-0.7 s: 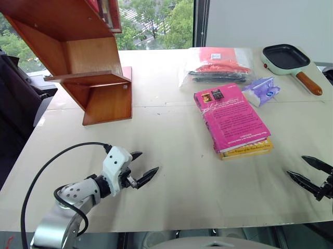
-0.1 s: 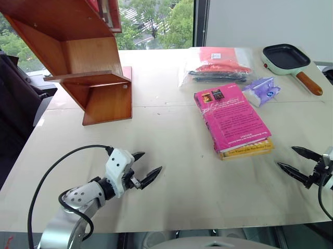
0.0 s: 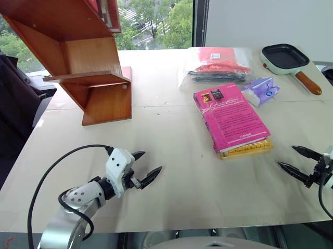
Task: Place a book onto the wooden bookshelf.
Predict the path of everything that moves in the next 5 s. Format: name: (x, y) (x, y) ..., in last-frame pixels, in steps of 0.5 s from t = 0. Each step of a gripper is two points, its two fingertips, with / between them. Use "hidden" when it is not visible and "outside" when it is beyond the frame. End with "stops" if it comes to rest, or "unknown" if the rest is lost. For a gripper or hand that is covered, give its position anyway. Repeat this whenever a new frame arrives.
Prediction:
pink paperback book: (229, 116) (228, 116) (226, 116) (218, 117) (216, 118) (219, 118) (218, 114) (212, 82) (167, 37) (90, 42) (74, 56)
left gripper: (162, 167)/(146, 152) (162, 159)/(149, 140) (162, 151)/(152, 129) (162, 148)/(152, 124) (176, 133)/(169, 126) (197, 120)/(193, 127) (211, 115)/(206, 122) (200, 90)/(196, 93) (151, 45)/(148, 46) (71, 39)/(73, 46) (58, 56)/(61, 62)
right gripper: (277, 162)/(291, 146) (266, 141)/(275, 130) (255, 119)/(258, 114) (240, 115)/(242, 113) (254, 137)/(261, 123) (266, 161)/(278, 137) (268, 164)/(283, 141) (275, 139)/(288, 117) (273, 107)/(280, 85) (261, 90)/(260, 69) (255, 90)/(251, 68)

